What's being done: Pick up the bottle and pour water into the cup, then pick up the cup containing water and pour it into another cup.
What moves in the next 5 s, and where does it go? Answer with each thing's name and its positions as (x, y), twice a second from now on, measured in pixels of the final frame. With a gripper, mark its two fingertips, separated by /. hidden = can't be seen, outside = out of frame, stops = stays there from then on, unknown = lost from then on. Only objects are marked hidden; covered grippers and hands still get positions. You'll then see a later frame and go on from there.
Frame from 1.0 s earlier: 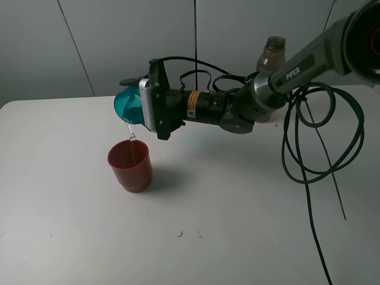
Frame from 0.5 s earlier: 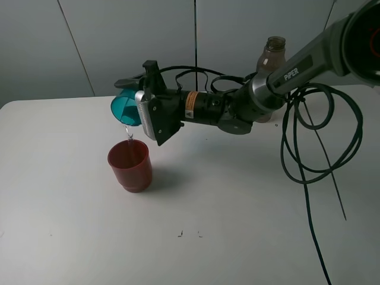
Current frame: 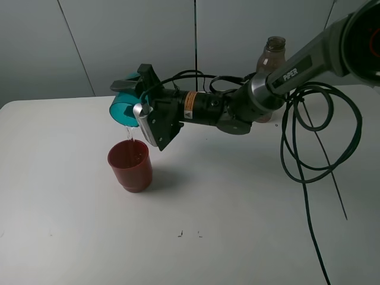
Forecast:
teal translucent cup: (128, 104) (126, 104) (125, 105) (132, 93) (159, 60) (179, 81) (199, 102) (198, 105) (198, 109) stops
black robot gripper: (129, 116)/(110, 87) (122, 116)/(104, 93) (121, 118)/(106, 91) (125, 108)/(125, 75) (140, 69)/(169, 54) (161, 83)/(189, 75) (182, 98)/(210, 96) (181, 101)/(209, 99) (181, 105)/(209, 103) (177, 110)/(215, 106) (187, 112)/(224, 106)

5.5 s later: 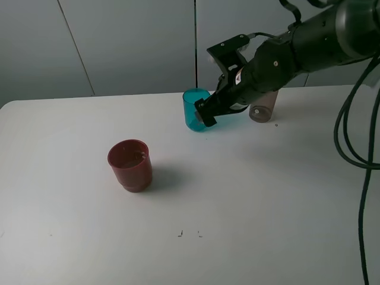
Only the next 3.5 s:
black robot gripper: (197, 115)/(233, 106) (248, 134)/(282, 129) (305, 163)/(338, 161) outside outside outside outside outside

